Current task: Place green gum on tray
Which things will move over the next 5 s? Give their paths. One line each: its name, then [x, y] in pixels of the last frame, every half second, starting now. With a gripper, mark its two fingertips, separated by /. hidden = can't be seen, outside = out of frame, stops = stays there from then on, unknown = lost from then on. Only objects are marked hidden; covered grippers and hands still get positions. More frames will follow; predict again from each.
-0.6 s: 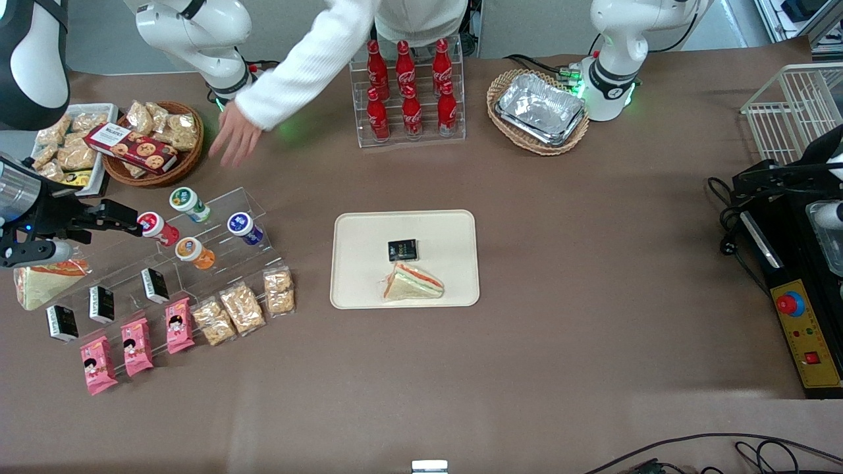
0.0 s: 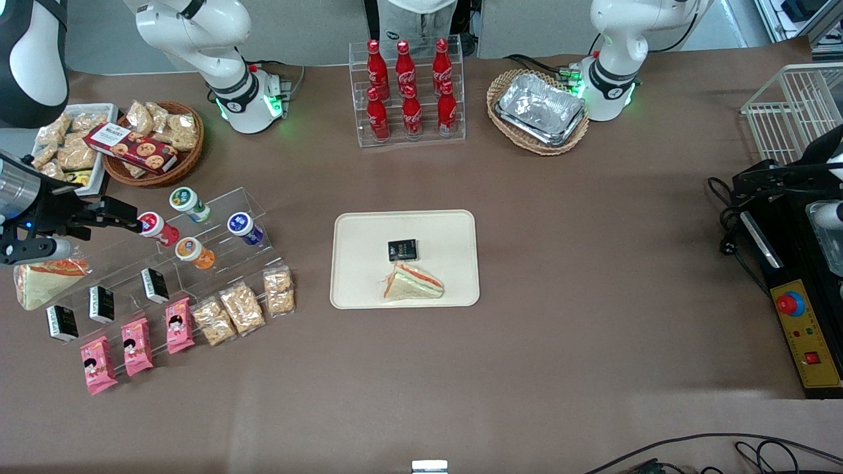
green gum bottle: [190, 204] [190, 204] [190, 204] [190, 204] [190, 204] [190, 204] [189, 204] [183, 200] [151, 190] [127, 190] [167, 210]
gripper: [94, 235]/[141, 228] [86, 203]/[134, 197] [101, 178]/[146, 172] [136, 185]/[177, 180] [160, 195]/[198, 191] [173, 199]/[207, 195] [181, 201]/[202, 198] [175, 197]/[196, 196] [143, 185]/[166, 182] [96, 184]/[124, 180] [156, 200]/[184, 199]

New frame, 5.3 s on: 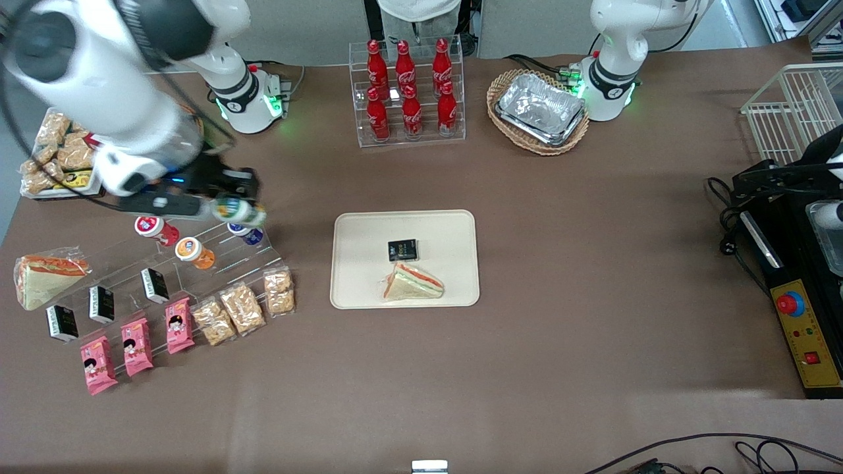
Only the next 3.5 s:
green gum bottle: [238, 211] [332, 226] [347, 225] [352, 230] stops
gripper: [231, 201]/[258, 203] [323, 219]/[345, 224] [339, 219]/[359, 222] [348, 222]/[366, 227] [342, 224]/[371, 231] [336, 230]/[367, 238] [299, 217]/[339, 224] [213, 199]/[263, 198]

